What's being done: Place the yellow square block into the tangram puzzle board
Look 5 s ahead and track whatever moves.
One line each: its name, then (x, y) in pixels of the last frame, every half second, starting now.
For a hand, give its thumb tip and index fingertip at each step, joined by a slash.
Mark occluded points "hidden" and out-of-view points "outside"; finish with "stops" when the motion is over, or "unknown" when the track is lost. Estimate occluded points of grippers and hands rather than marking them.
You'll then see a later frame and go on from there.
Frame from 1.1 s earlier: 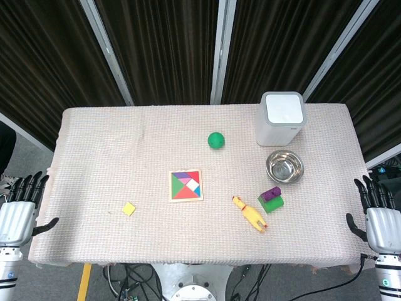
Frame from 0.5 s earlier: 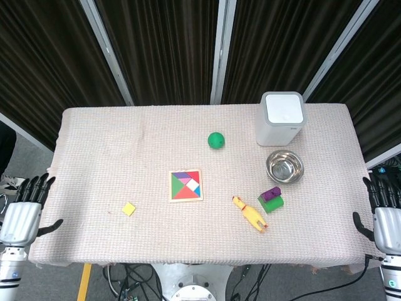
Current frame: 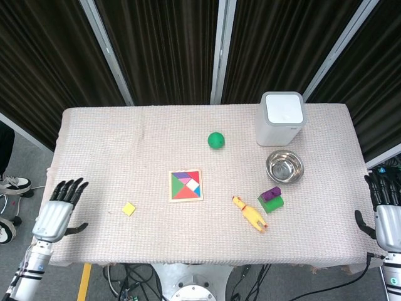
yellow square block: (128, 209) (128, 209) (128, 209) (128, 209) (128, 209) (128, 209) (129, 208) (141, 200) (158, 190) (171, 186) (182, 186)
left robot hand: (87, 224)/(88, 182) (106, 222)/(116, 188) (117, 219)/(128, 195) (122, 219)/(133, 198) (124, 218)/(133, 200) (126, 215)/(134, 201) (127, 214)/(135, 201) (139, 206)/(145, 194) (155, 195)/(163, 184) (167, 191)/(176, 181) (178, 191)/(188, 181)
right robot hand: (357, 211)/(365, 176) (358, 212)/(367, 177) (358, 213)/(367, 178) (359, 213)/(367, 179) (358, 213)/(367, 179) (360, 214)/(367, 180) (361, 214)/(368, 180) (362, 214)/(371, 179) (364, 213)/(374, 178) stops

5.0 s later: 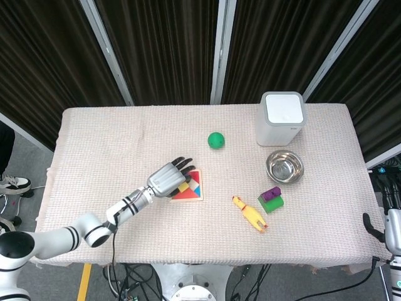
yellow square block: (182, 186) (186, 185) (191, 185) stops
left robot hand: (178, 191)/(188, 181) (182, 189)/(192, 179) (187, 190)/(198, 179) (189, 189)/(200, 178) (188, 188)/(200, 176) (189, 187)/(204, 171) (191, 187)/(208, 167) (192, 189)/(211, 167) (184, 187)/(203, 164) (186, 189)/(204, 168) (189, 190)/(207, 169)
right robot hand: (365, 214)/(376, 179) (364, 214)/(375, 179) (366, 216)/(380, 180) (370, 216)/(385, 181) (370, 217)/(386, 181) stops

